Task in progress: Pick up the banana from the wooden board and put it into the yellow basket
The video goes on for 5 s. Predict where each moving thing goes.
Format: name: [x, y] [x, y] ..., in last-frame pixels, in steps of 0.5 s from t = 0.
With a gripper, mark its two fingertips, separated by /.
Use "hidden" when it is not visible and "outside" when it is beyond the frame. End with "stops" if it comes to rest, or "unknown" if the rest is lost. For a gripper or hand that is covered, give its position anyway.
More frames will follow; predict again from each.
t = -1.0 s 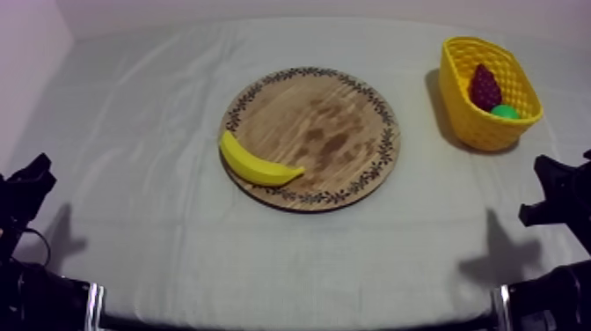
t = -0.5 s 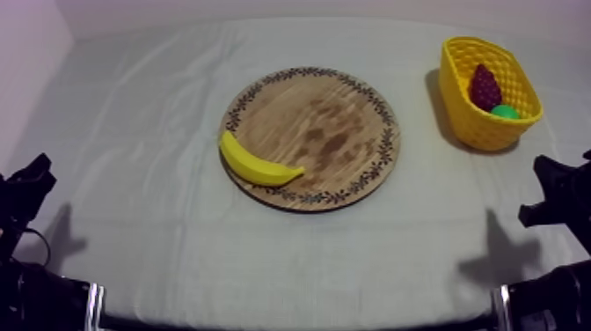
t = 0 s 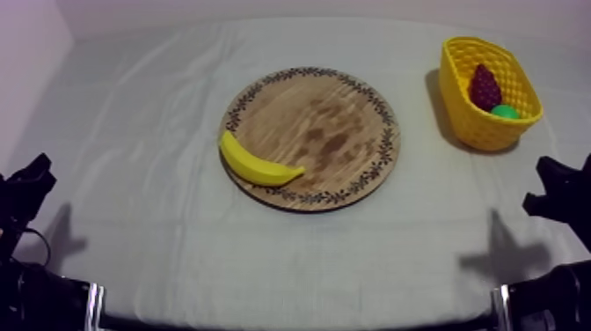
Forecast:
robot's right gripper: [548, 172]/[549, 172] [567, 108]/[568, 107] outside outside [299, 19]/[300, 18] [263, 98]/[263, 97] [245, 142]/[261, 109] [237, 154]/[271, 93] [239, 165]/[270, 110] [246, 181]/[272, 128] [249, 174]/[267, 141]

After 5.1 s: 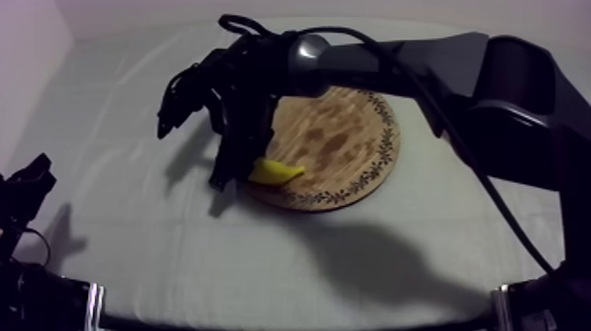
yellow banana: [256, 165] [256, 158] [336, 90] [428, 57] [479, 61] [488, 78] [473, 92] stops
robot's right gripper: [250, 169]/[264, 144] [252, 160]/[265, 138] [334, 96]/[349, 76] [428, 62]/[444, 48] [473, 63]/[490, 54] [481, 86]/[498, 78] [494, 87]/[505, 81] [527, 86]/[527, 85] [569, 108]/[569, 108] outside [569, 150]/[569, 150]

